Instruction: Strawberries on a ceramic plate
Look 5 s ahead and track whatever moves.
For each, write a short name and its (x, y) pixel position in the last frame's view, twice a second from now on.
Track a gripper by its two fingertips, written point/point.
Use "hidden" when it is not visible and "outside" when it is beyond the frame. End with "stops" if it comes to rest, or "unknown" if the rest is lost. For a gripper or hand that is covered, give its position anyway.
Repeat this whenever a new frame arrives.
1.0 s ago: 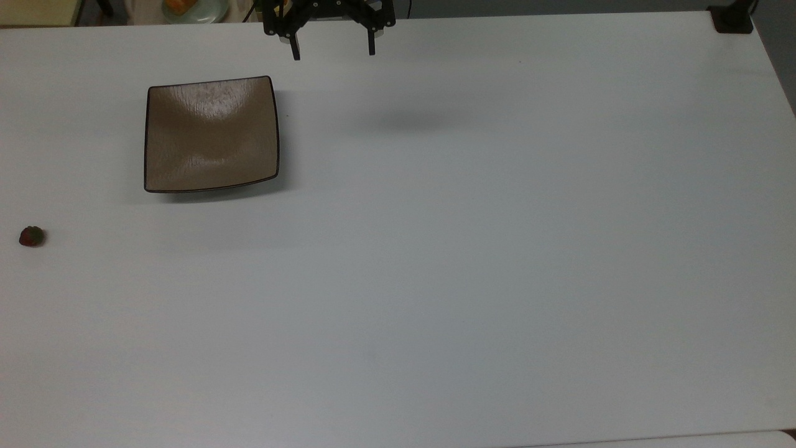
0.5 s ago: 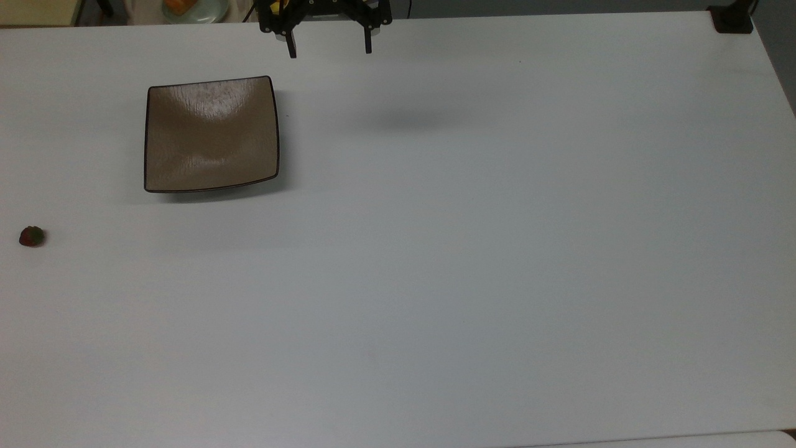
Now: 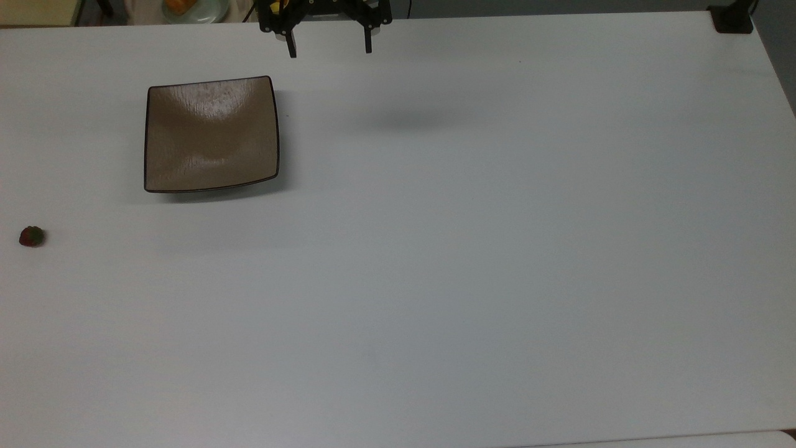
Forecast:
red strawberry: (32, 236) (32, 236) (32, 236) (32, 236) (32, 236) (32, 236) (32, 236) (32, 236) (31, 237) (24, 230) (41, 197)
gripper: (296, 52)/(365, 48) (281, 50)/(350, 47) (212, 63)/(280, 67) (103, 101)/(167, 118) (28, 158)/(82, 183) outside/(49, 207) outside/(39, 242) (7, 226)/(51, 253) (22, 240)/(38, 250) (6, 237)/(22, 247) (24, 204)/(41, 214)

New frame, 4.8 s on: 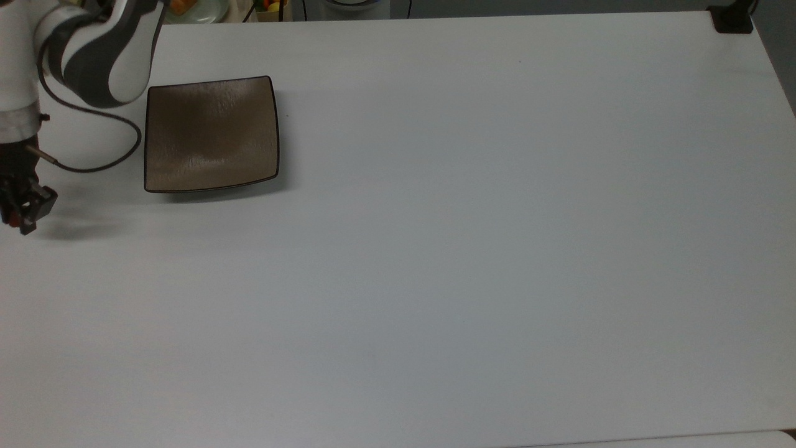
red strawberry: (17, 218) (84, 158) (163, 116) (211, 114) (223, 132) (223, 142) stops
gripper: (12, 220)/(27, 229) (71, 160)/(90, 166) (159, 114)/(179, 113) (210, 115)/(228, 111) (217, 139)/(235, 135) (215, 148)/(234, 145) (194, 144)/(246, 135) (179, 66)/(243, 59) (241, 8)/(311, 4) (320, 23)/(388, 14) (319, 29)/(386, 17)

